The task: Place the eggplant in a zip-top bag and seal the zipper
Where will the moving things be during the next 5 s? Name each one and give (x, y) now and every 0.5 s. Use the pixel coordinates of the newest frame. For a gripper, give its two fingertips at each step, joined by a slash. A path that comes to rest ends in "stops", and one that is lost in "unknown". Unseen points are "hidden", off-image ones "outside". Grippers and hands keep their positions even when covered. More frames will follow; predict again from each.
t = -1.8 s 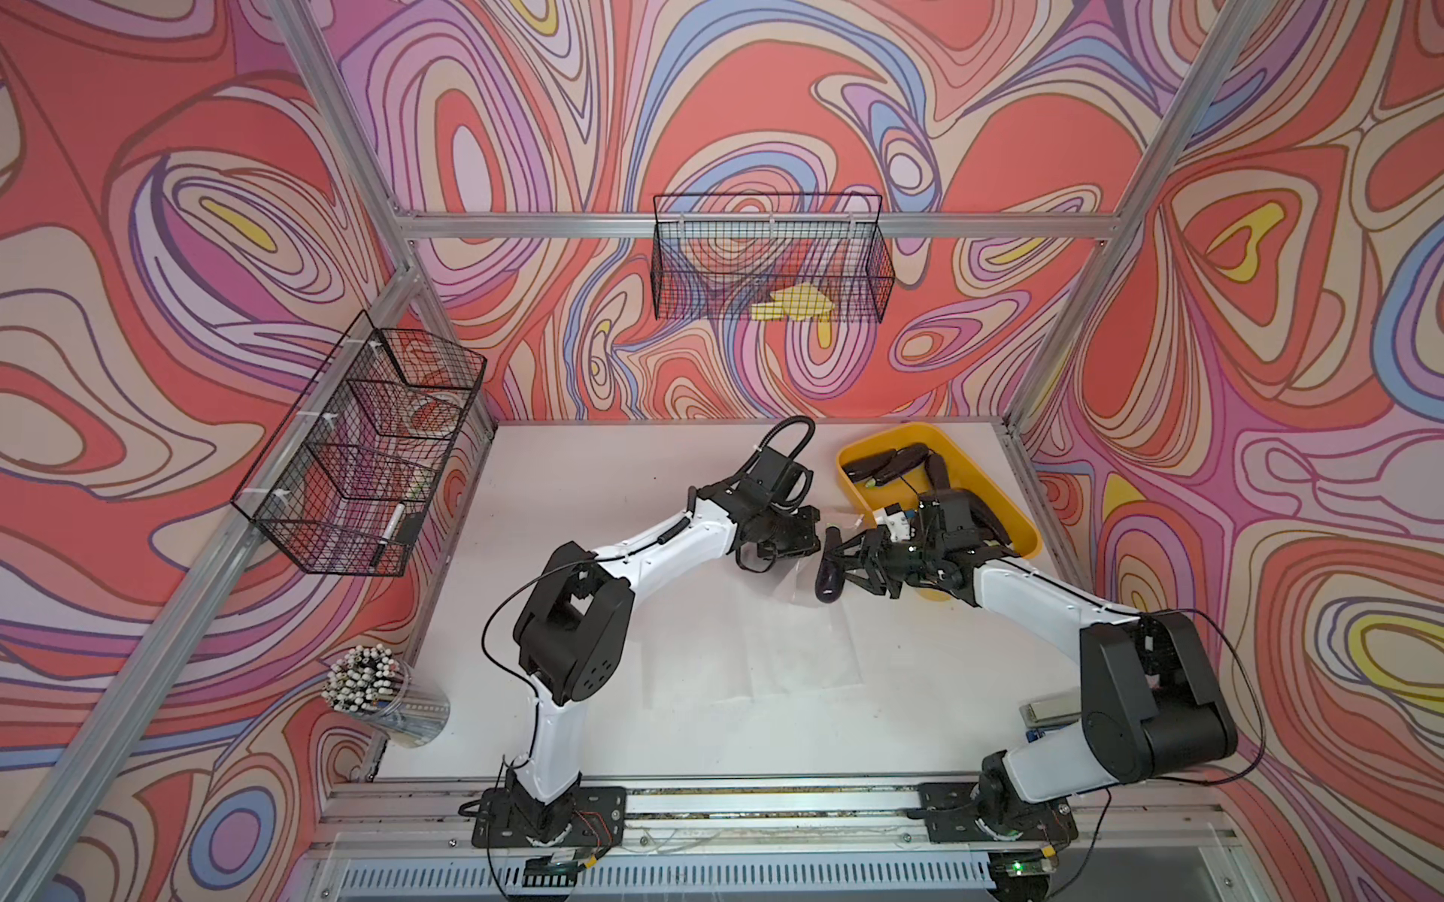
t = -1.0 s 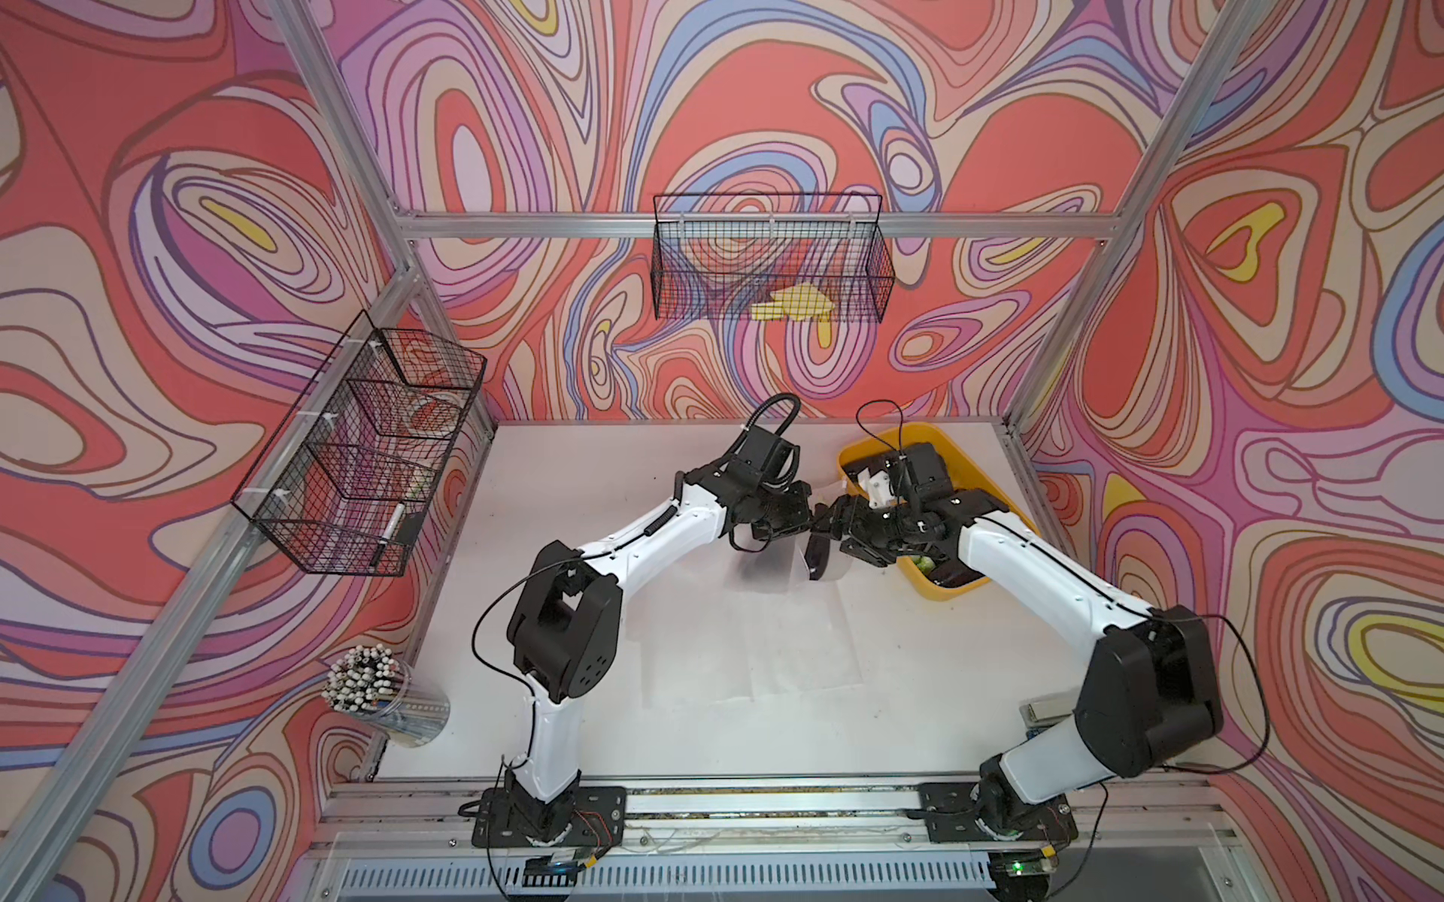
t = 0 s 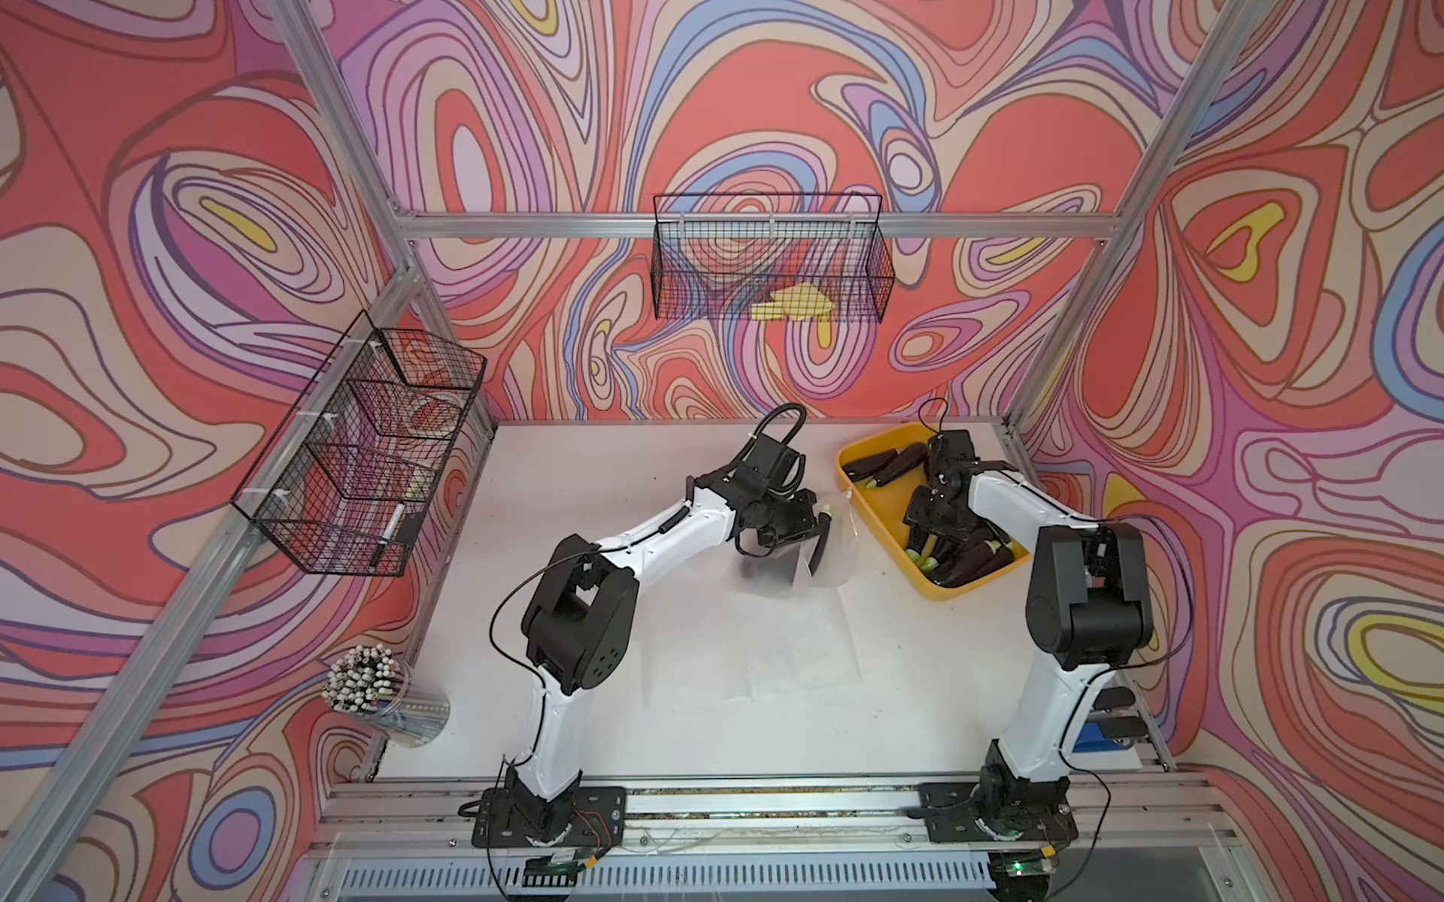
dark purple eggplant: (819, 541) (819, 541) (817, 537) (781, 555) (774, 555) (763, 553) (763, 555) stops
green-stemmed purple eggplant: (925, 532) (925, 532) (911, 485) (842, 514) (833, 528) (816, 526) (814, 532) (835, 504) (832, 547) (830, 587) (822, 571)
clear zip-top bag with eggplants: (794, 555) (794, 555) (792, 550) (781, 548) (774, 548) (765, 546) (765, 548) stops
robot's right gripper: (912, 521)/(941, 532) (909, 521)/(928, 528) (893, 472)/(912, 479) (830, 500)/(848, 502) (821, 522)/(838, 521) (801, 523)/(818, 523) (798, 534)/(815, 531) (824, 480)/(841, 485) (822, 511)/(832, 517) (814, 575)/(824, 586) (813, 542)/(822, 557)

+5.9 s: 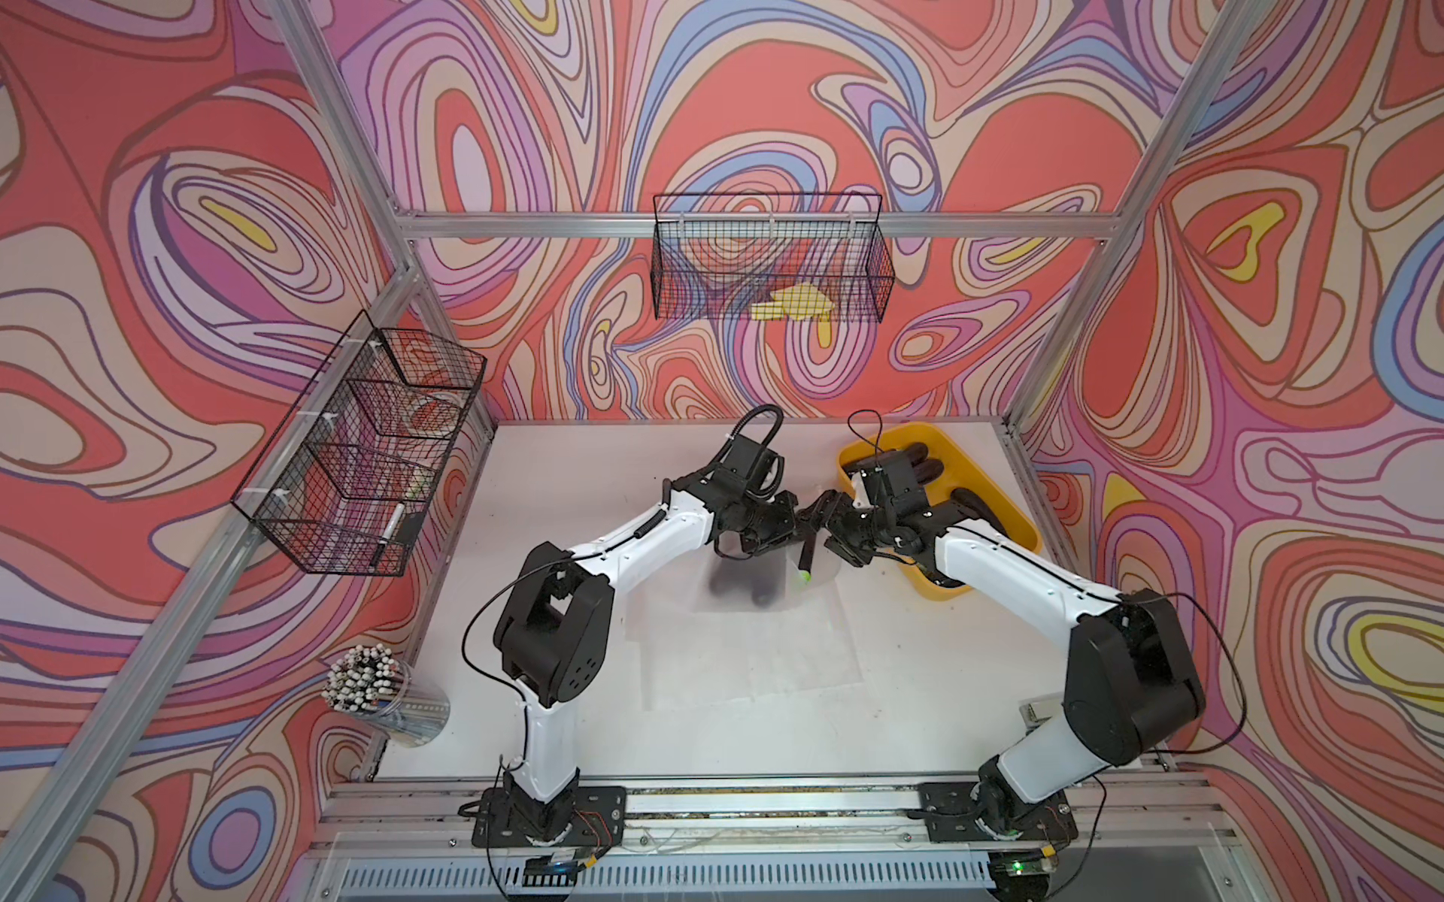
dark purple eggplant: (763, 571) (763, 565) hidden hidden hidden (722, 560) stops
green-stemmed purple eggplant: (808, 541) (804, 534) (790, 505) (776, 478) hidden (733, 552) stops
clear zip-top bag with eggplants: (760, 564) (760, 558) (767, 515) (760, 480) (710, 517) (727, 565) stops
robot's left gripper: (805, 537)/(805, 537) (802, 522)/(802, 522) (791, 515)/(791, 515) (739, 449)/(739, 449) (762, 462)/(762, 462) (778, 546)/(802, 538) (728, 449)/(760, 445) (762, 455)/(776, 464) (778, 473)/(789, 482) stops
robot's right gripper: (798, 518)/(824, 542) (826, 520)/(843, 528) (817, 521)/(818, 521) (773, 454)/(773, 454) (743, 485)/(744, 485) (788, 550)/(789, 550) (801, 551)/(802, 551) (808, 533)/(808, 533) (795, 534)/(795, 534) stops

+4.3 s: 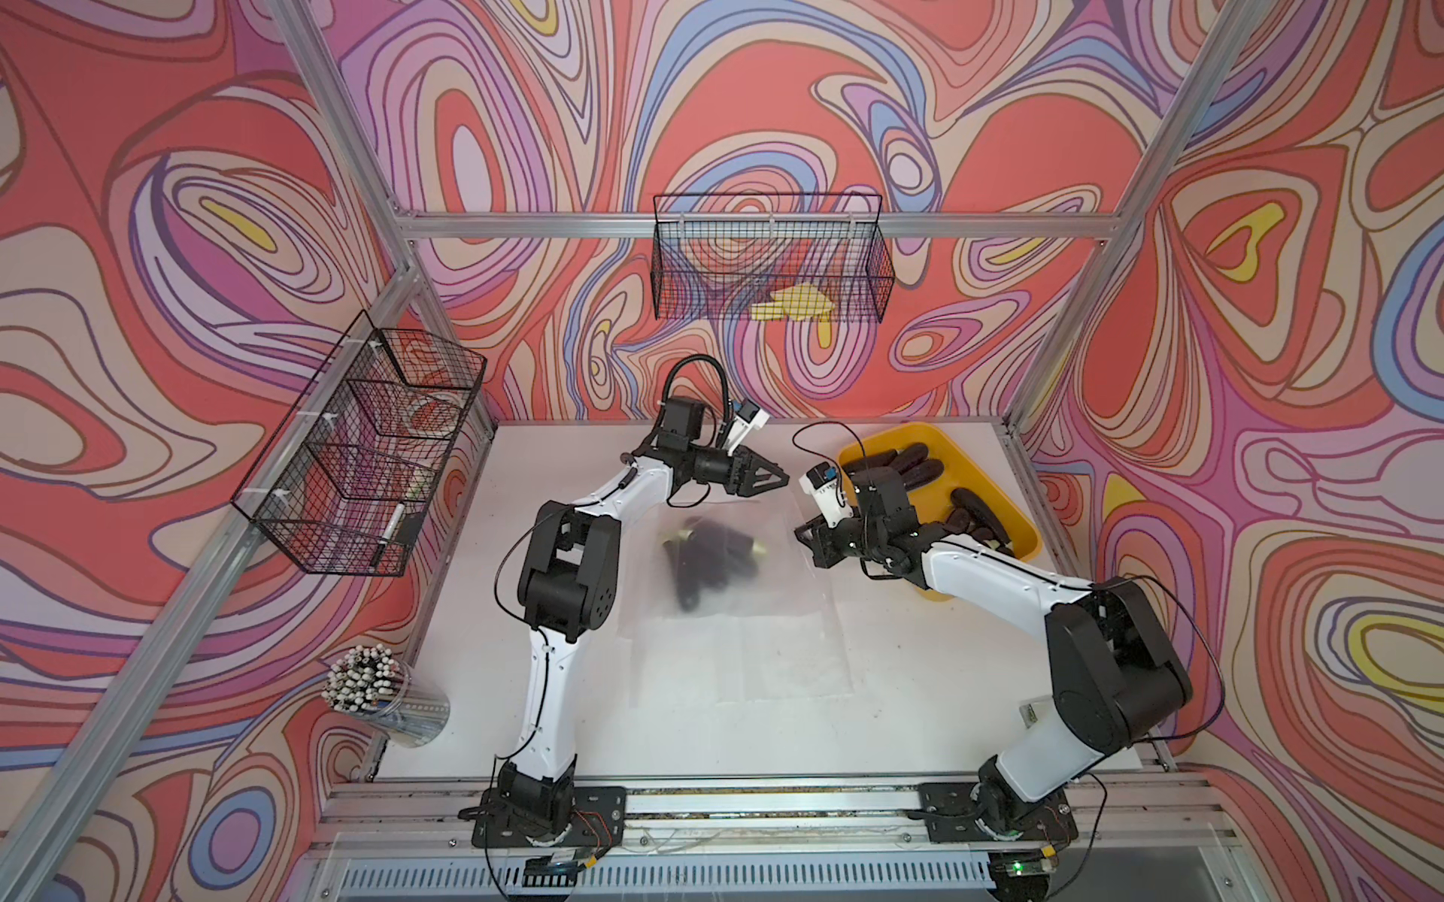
robot's right gripper: (795, 534)/(796, 534) (795, 529)/(796, 529) (796, 529)/(796, 529) (796, 529)/(796, 529) (796, 529)/(796, 529) (796, 529)/(796, 529) (796, 527)/(796, 527) (796, 527)/(796, 527) (795, 529)/(803, 524) (799, 455)/(817, 446) (780, 471)/(790, 464)

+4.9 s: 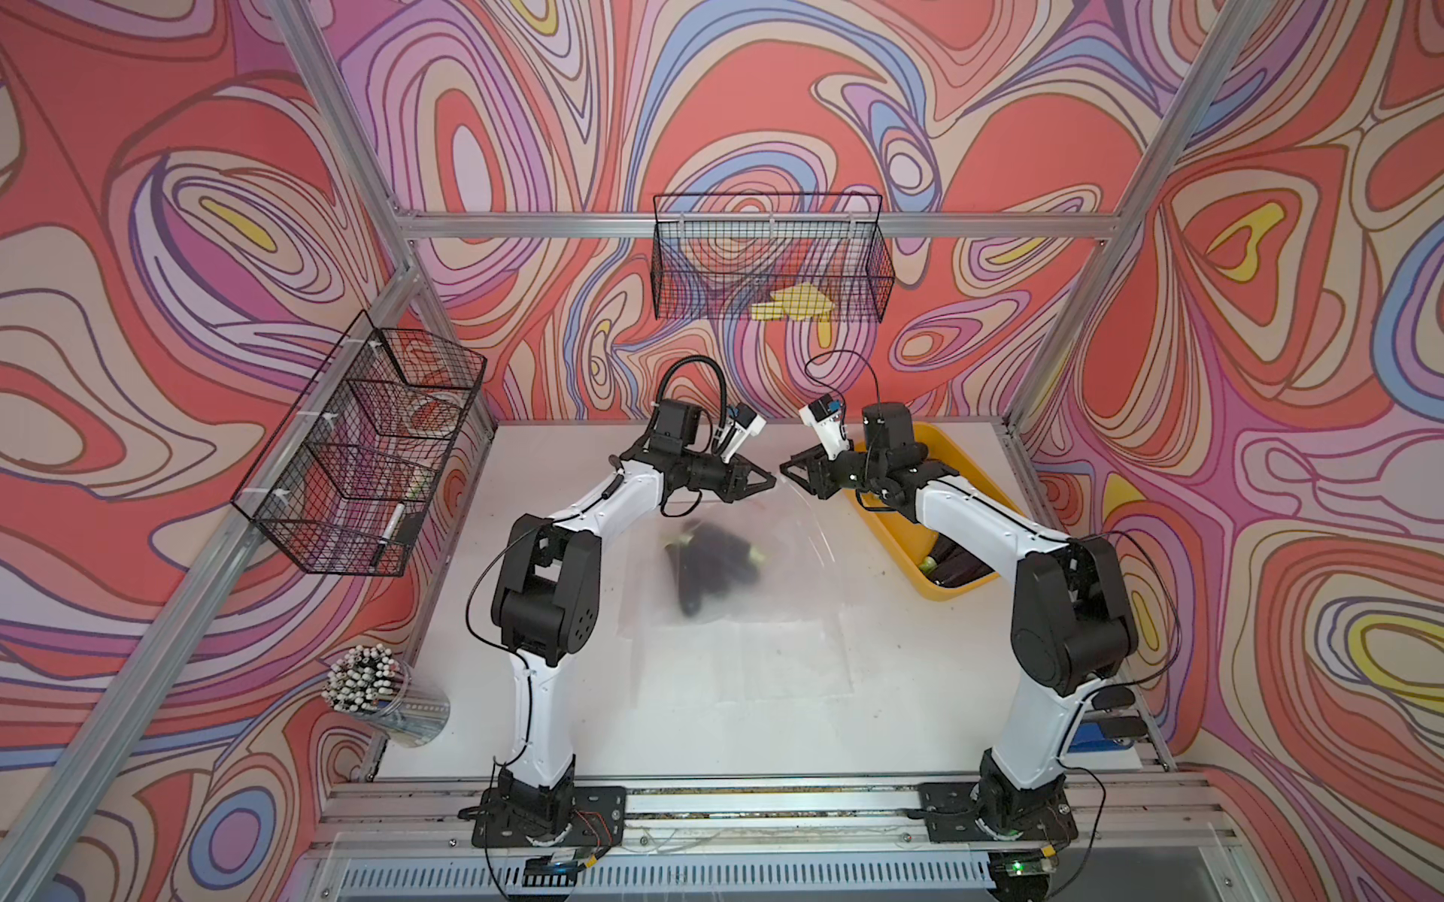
robot's left gripper: (776, 483)/(776, 483) (776, 481)/(776, 481) (776, 480)/(776, 480) (776, 476)/(776, 476) (777, 475)/(778, 476) (777, 475)/(781, 478) (778, 474)/(780, 475) (778, 475)/(778, 475) (783, 480)/(783, 480) (782, 477)/(782, 477) (764, 450)/(764, 450)
robot's right gripper: (781, 468)/(791, 461) (780, 473)/(789, 467) (779, 473)/(785, 469) (779, 480)/(783, 477) (780, 479)/(782, 478) (780, 479)/(782, 478) (777, 479)/(779, 478) (777, 480)/(778, 479) (786, 490)/(787, 489) (790, 494)/(792, 493) (798, 509)/(799, 508)

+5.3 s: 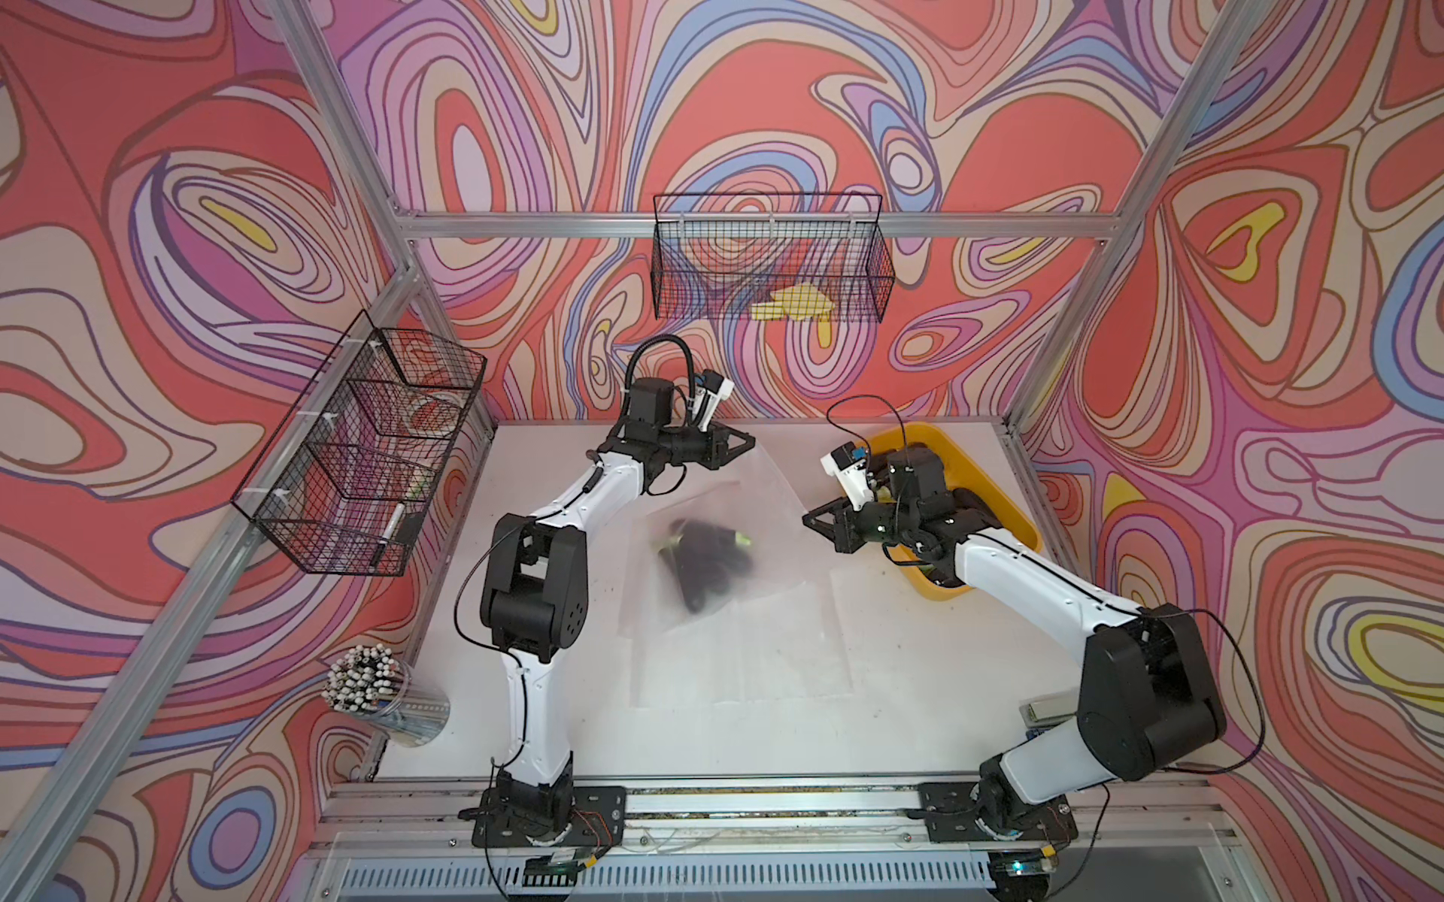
dark purple eggplant: (713, 557) (706, 555) (701, 549) (676, 534) (646, 517) (629, 512) (620, 512) stops
green-stemmed purple eggplant: (718, 537) (713, 532) (705, 528) (679, 526) (649, 524) (639, 525) stops
clear zip-top bag with eggplants: (729, 539) (722, 534) (716, 527) (681, 507) (638, 485) (602, 483) (596, 487) stops
robot's left gripper: (752, 441)/(752, 441) (739, 434)/(739, 434) (733, 427)/(733, 427) (673, 407)/(673, 407) (595, 377)/(595, 377) (524, 417)/(524, 417) (501, 424)/(526, 422) (702, 437)/(725, 443) (772, 588)/(795, 591) stops
robot's right gripper: (804, 522)/(806, 522) (811, 540)/(813, 539) (807, 541)/(817, 537) (807, 465)/(830, 462) (798, 485)/(821, 481) (796, 491)/(818, 486) (788, 497)/(811, 492) (829, 529)/(855, 531) (844, 629)/(858, 633) (829, 628)/(840, 631) (831, 628)/(834, 629)

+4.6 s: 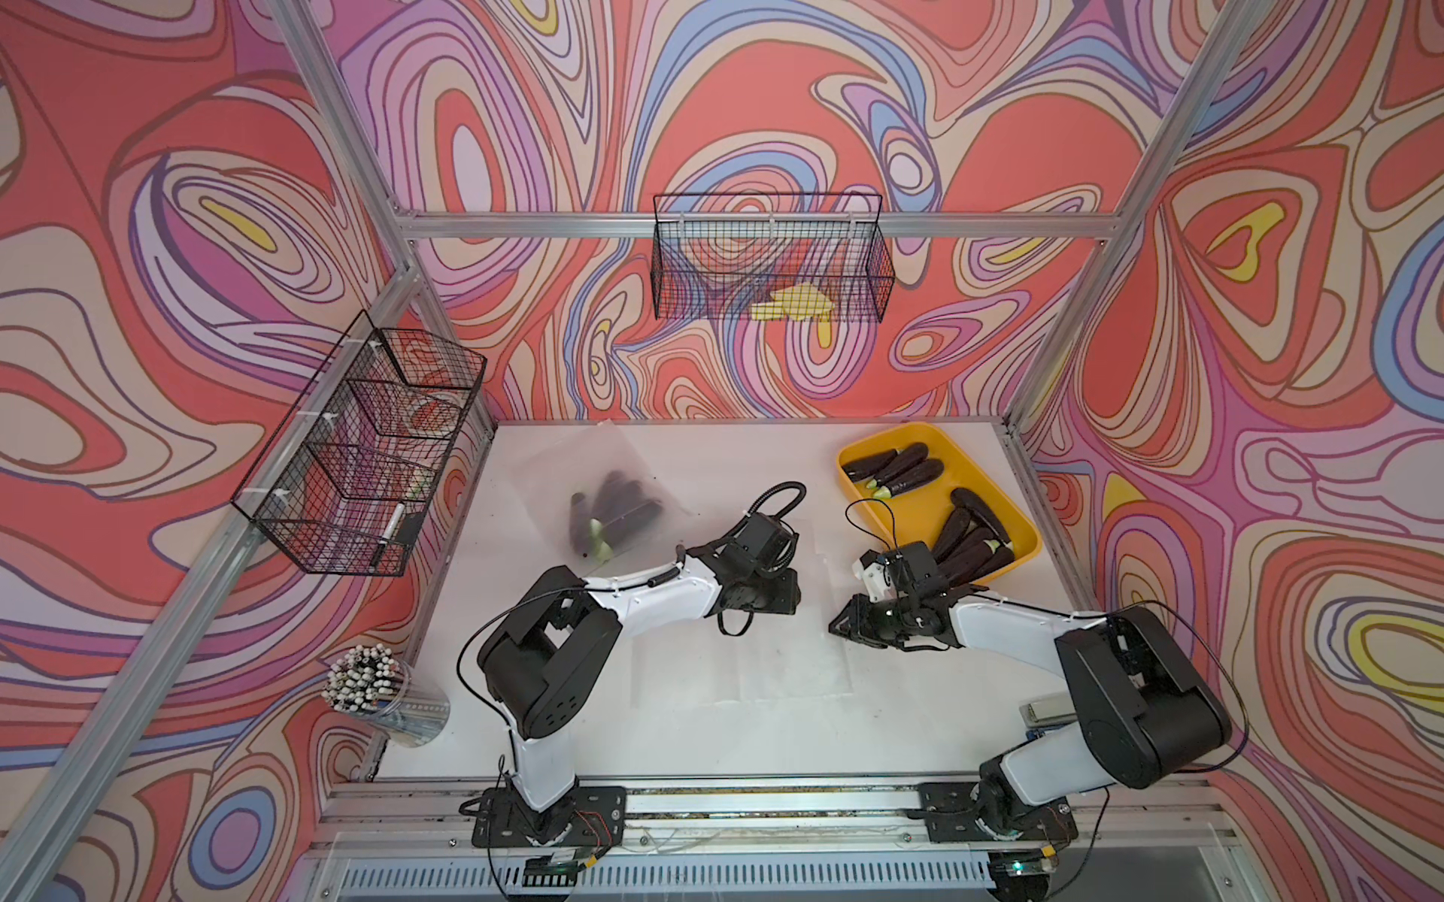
robot's left gripper: (777, 597)/(800, 597) (778, 597)/(800, 598) (796, 599)/(819, 595) (804, 607)/(811, 605) stops
robot's right gripper: (830, 629)/(839, 632) (833, 624)/(834, 625) (819, 622)/(819, 622) (809, 621)/(809, 621) (806, 620)/(806, 620) (801, 623)/(801, 623) (799, 621)/(799, 621) (804, 612)/(819, 613) (796, 600)/(805, 603) stops

